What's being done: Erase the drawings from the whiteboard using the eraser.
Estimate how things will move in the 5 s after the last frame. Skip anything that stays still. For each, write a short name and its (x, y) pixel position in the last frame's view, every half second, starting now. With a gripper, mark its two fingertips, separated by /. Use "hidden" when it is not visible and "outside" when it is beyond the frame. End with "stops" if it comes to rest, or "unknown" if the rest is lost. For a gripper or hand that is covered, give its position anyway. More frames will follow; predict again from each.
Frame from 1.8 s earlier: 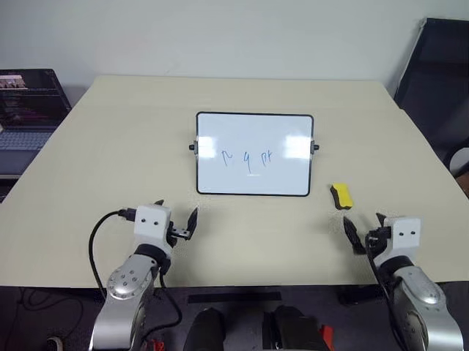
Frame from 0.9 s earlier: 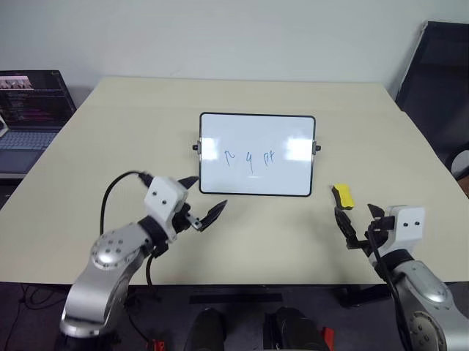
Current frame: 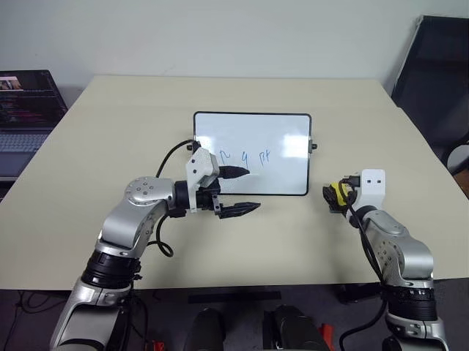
right gripper: (323, 187)/(355, 184) (324, 187)/(355, 184) (325, 186)/(355, 184) (325, 185)/(355, 183) (325, 184)/(356, 183) (325, 184)/(356, 183) (322, 189)/(352, 186) (320, 188)/(350, 185) (321, 188)/(351, 185) (323, 181)/(352, 182) (338, 172)/(365, 178)

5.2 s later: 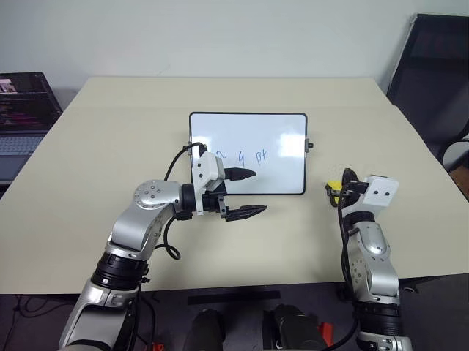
yellow and black eraser: (337, 195) (337, 195) (337, 195) (337, 193) (336, 188) (324, 173) (293, 157) (267, 157) (265, 167) (269, 170) (270, 162)
left gripper: (267, 206)/(256, 173) (267, 207)/(256, 174) (267, 207)/(256, 174) (267, 207)/(256, 174) (260, 208)/(247, 177) (244, 208)/(227, 181) (237, 206)/(219, 180) (237, 205)/(220, 179) stops
right gripper: (347, 168)/(372, 176) (322, 178)/(355, 178) (322, 186)/(352, 184) (326, 191)/(344, 188) (326, 186)/(342, 183) (314, 171)/(329, 166) (284, 158)/(298, 151) (261, 160)/(273, 152) (259, 170)/(271, 162) (264, 173)/(275, 164) (265, 166)/(276, 156)

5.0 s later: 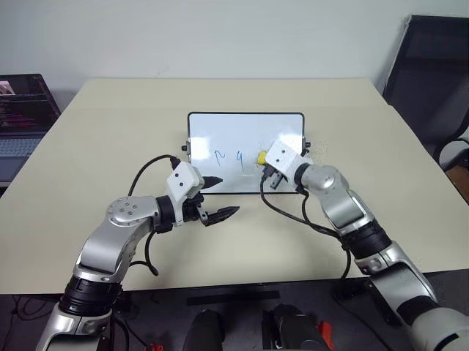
yellow and black eraser: (270, 162) (269, 150) (268, 152) (277, 159) (287, 185) (275, 173) (243, 148) (245, 157) (246, 163) (248, 156) (258, 166)
left gripper: (240, 207)/(223, 180) (239, 207)/(223, 180) (234, 206)/(217, 180) (214, 196)/(192, 175) (207, 191)/(182, 175) (204, 191)/(178, 175) (213, 194)/(189, 173) (217, 194)/(195, 171) (218, 193)/(196, 170) (219, 195)/(197, 173) (217, 196)/(193, 175)
right gripper: (265, 166)/(276, 156) (264, 155)/(274, 145) (262, 155)/(273, 146) (270, 161)/(282, 152) (281, 185)/(293, 177) (268, 173)/(281, 165) (238, 152)/(247, 142) (243, 164)/(244, 151) (245, 170)/(245, 156) (248, 162)/(248, 149) (254, 171)/(258, 159)

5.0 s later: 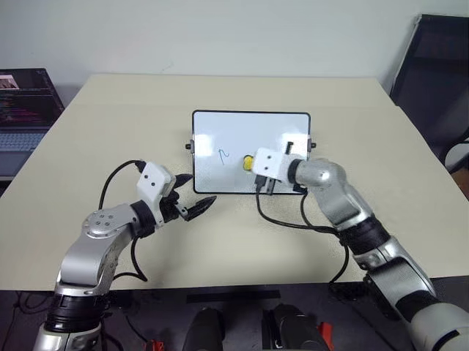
yellow and black eraser: (258, 166) (289, 182) (284, 195) (227, 153) (221, 143) (217, 144) (234, 160) (262, 182) (310, 207) (342, 200) (345, 202)
left gripper: (217, 196)/(193, 175) (209, 196)/(185, 177) (204, 191)/(179, 174) (206, 191)/(182, 173) (207, 194)/(184, 173) (212, 194)/(189, 173) (215, 197)/(193, 175) (218, 202)/(197, 180) (227, 225)/(213, 197) (264, 227)/(254, 192) (282, 228)/(276, 192)
right gripper: (254, 171)/(258, 159) (282, 184)/(293, 175) (278, 195)/(289, 187) (224, 159)/(226, 146) (221, 150)/(217, 138) (219, 151)/(214, 139) (235, 167)/(232, 155) (259, 188)/(260, 175) (303, 211)/(311, 202) (336, 201)/(350, 193) (339, 202)/(352, 194)

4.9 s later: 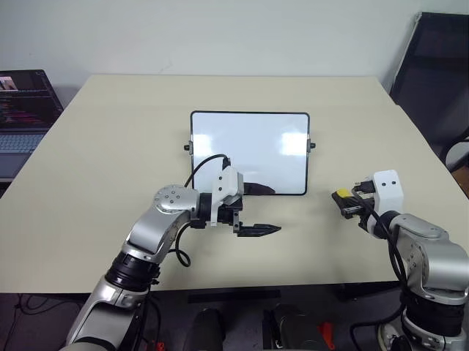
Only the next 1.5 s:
left gripper: (281, 228)/(276, 192) (286, 228)/(280, 192) (239, 195)/(216, 175) (203, 197)/(172, 187)
right gripper: (339, 203)/(352, 195) (342, 199)/(354, 193) (312, 191)/(341, 183) (314, 204)/(350, 205)

